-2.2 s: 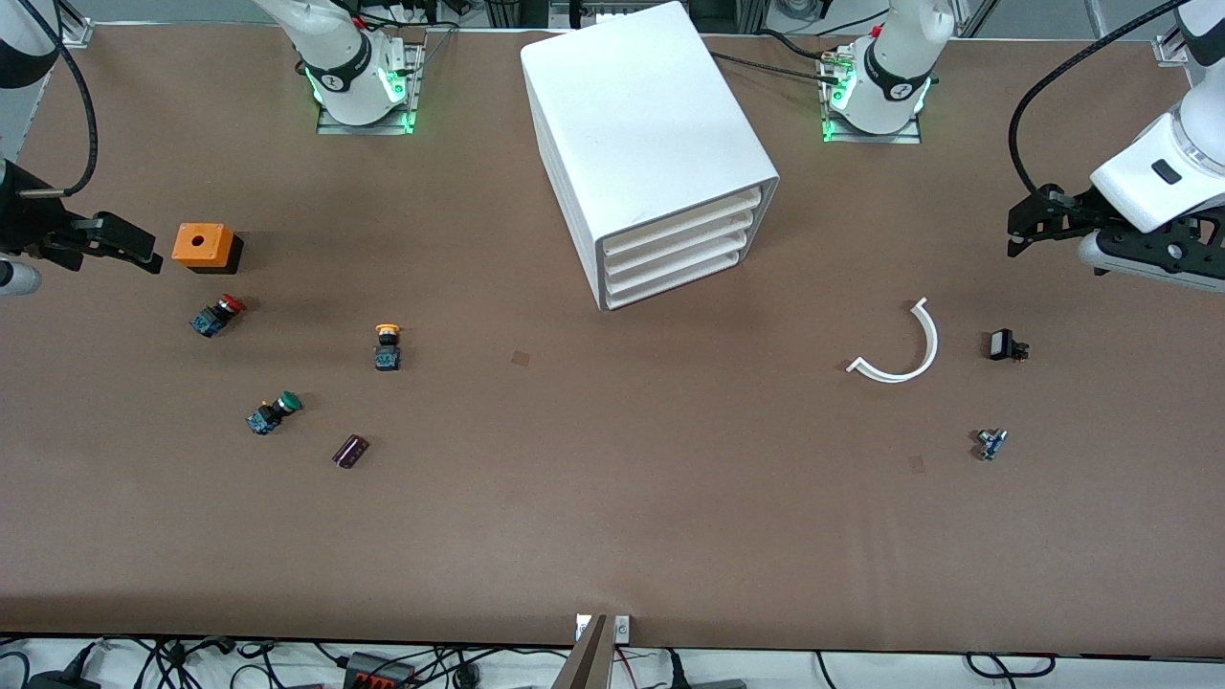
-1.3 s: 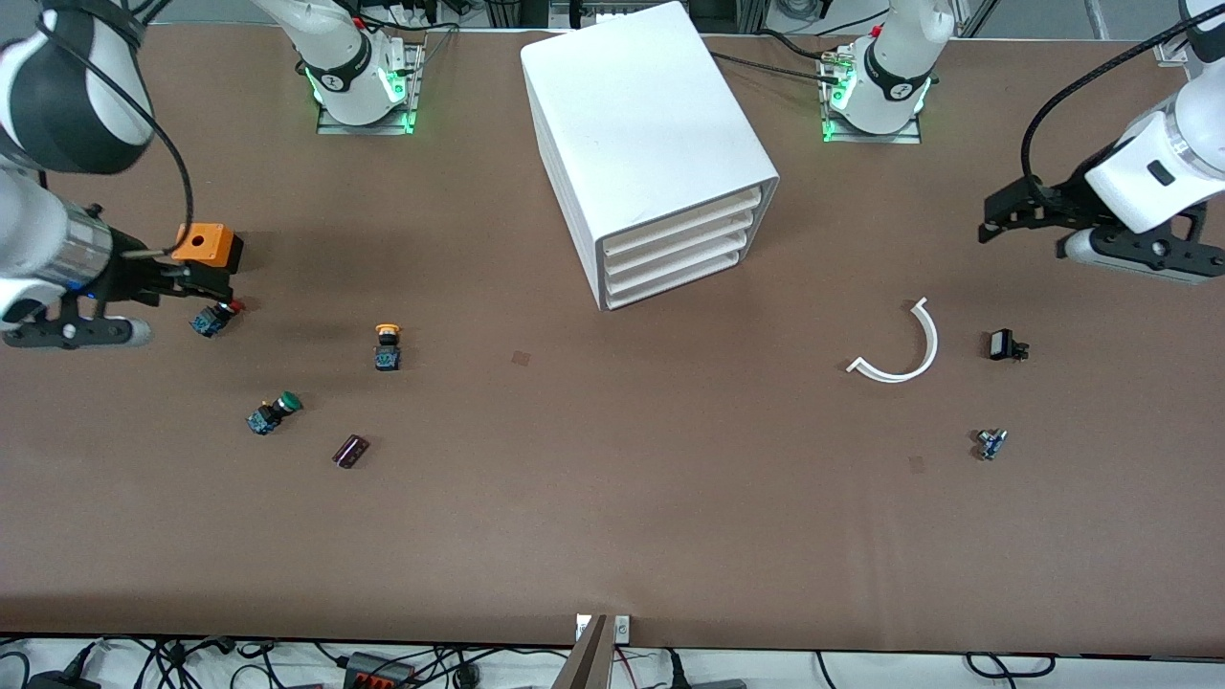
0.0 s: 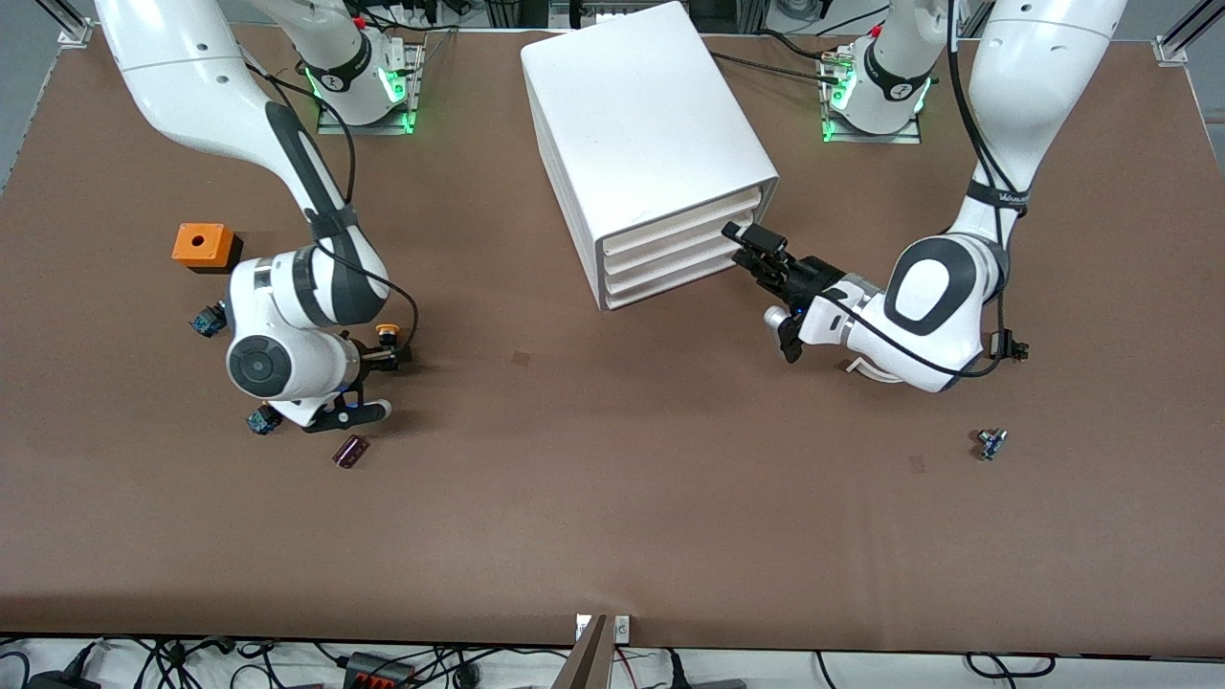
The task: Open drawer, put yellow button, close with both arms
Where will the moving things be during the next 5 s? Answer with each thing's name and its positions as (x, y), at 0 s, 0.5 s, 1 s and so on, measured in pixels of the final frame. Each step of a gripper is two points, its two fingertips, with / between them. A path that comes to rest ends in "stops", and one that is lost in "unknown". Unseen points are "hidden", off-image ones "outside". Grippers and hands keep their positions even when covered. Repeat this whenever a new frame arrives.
yellow push button: (387, 346) (387, 346) (387, 346) (387, 346) (387, 346) (383, 365) (379, 388) (496, 358) (595, 314) (669, 278) (690, 274)
white drawer: (678, 207) (678, 207) (678, 207) (683, 220) (693, 242) (698, 252) stops
robot's left gripper: (725, 227)/(734, 254) (717, 214)/(721, 233) (707, 202)/(708, 216) (710, 213)/(710, 217) (732, 256)/(732, 260) (739, 280)/(740, 296) (797, 274)/(822, 302) (884, 305)/(934, 329) (932, 353)/(993, 371) (934, 364)/(996, 373) (933, 364)/(996, 373)
robot's right gripper: (346, 366)/(397, 357) (358, 363)/(406, 354) (360, 354)/(404, 347) (366, 352)/(400, 346) (374, 349)/(394, 345) (362, 372)/(384, 368) (363, 394)/(390, 386) (482, 357)/(510, 346) (584, 310)/(612, 300) (650, 281)/(675, 270) (675, 278)/(699, 268)

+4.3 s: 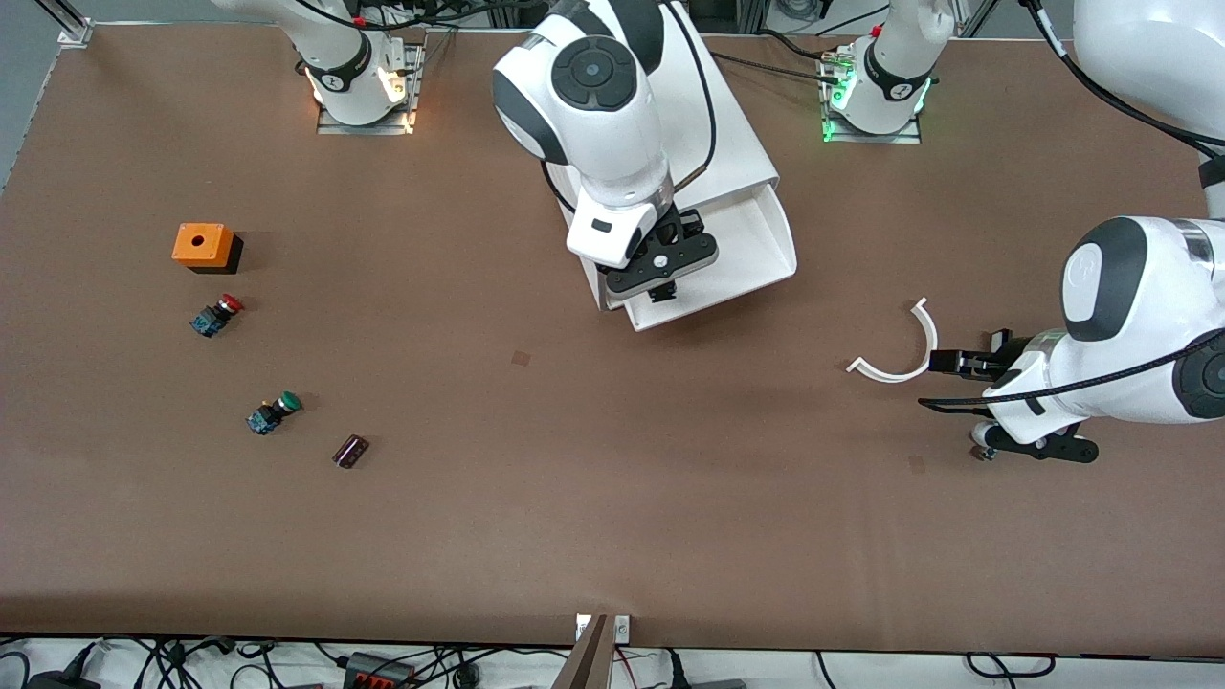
yellow push button: (660, 279) (686, 276) (694, 269) (690, 275) (689, 276) (689, 276) (689, 274) (685, 265) (681, 256) hidden hidden
white drawer: (699, 256) (699, 256) (699, 256) (699, 256) (699, 256) (699, 256) (698, 255) (694, 245) (690, 234) (680, 214) (678, 207)
robot's left gripper: (934, 364)/(996, 373) (934, 364)/(996, 373) (933, 365)/(995, 373) (933, 365)/(995, 373) (931, 367)/(994, 375) (876, 387)/(937, 385) (746, 367)/(802, 353) (701, 329)/(756, 315) (687, 294)/(742, 282) (666, 260)/(721, 250) (654, 247)/(708, 237)
robot's right gripper: (643, 283)/(669, 272) (670, 280)/(694, 270) (677, 271)/(701, 261) (662, 277)/(699, 262) (642, 290)/(702, 267) (478, 359)/(546, 347) (307, 410)/(374, 410) (243, 400)/(309, 408) (148, 368)/(216, 383) (71, 340)/(144, 349) (39, 321)/(116, 327)

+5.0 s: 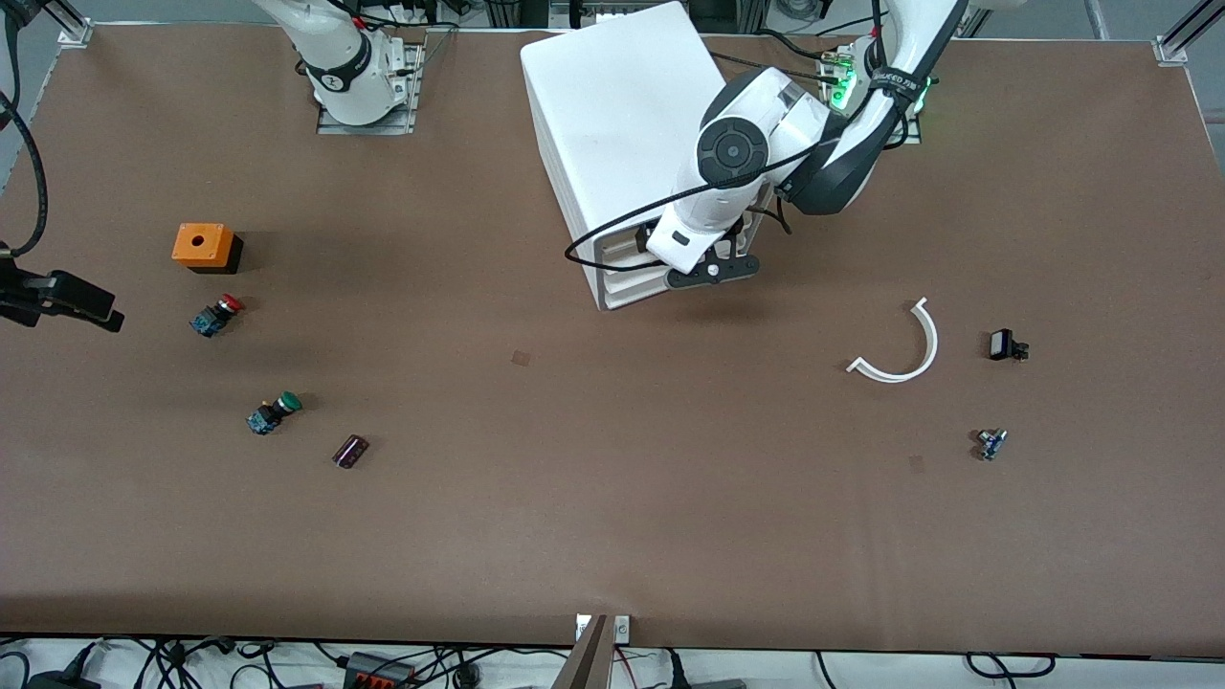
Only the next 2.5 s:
robot's left gripper: (654, 247)/(708, 238) (734, 292)/(795, 287) (902, 304)/(973, 312) (998, 234)/(1077, 245) stops
robot's right gripper: (40, 319)/(117, 324) (51, 297)/(127, 302) (73, 270)/(145, 274) stops

